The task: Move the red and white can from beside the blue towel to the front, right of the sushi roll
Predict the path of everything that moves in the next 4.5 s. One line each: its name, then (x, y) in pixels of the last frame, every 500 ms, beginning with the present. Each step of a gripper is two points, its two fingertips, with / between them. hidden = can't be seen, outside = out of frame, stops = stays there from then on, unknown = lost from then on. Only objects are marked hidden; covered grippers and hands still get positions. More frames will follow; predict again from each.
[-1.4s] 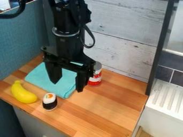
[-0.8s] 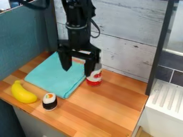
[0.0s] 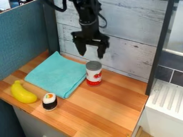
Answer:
red and white can: (94, 74) (94, 74) (91, 76) (85, 82) (80, 96) (79, 104) (74, 108) stops
black robot gripper: (82, 56)/(100, 59) (85, 57)/(102, 59) (84, 65)/(101, 66) (78, 80)/(96, 81) (71, 95)/(92, 97) (70, 103)/(92, 105) (64, 101)/(87, 104) (70, 81)/(92, 86) (66, 71)/(88, 76) (63, 67)/(86, 73)

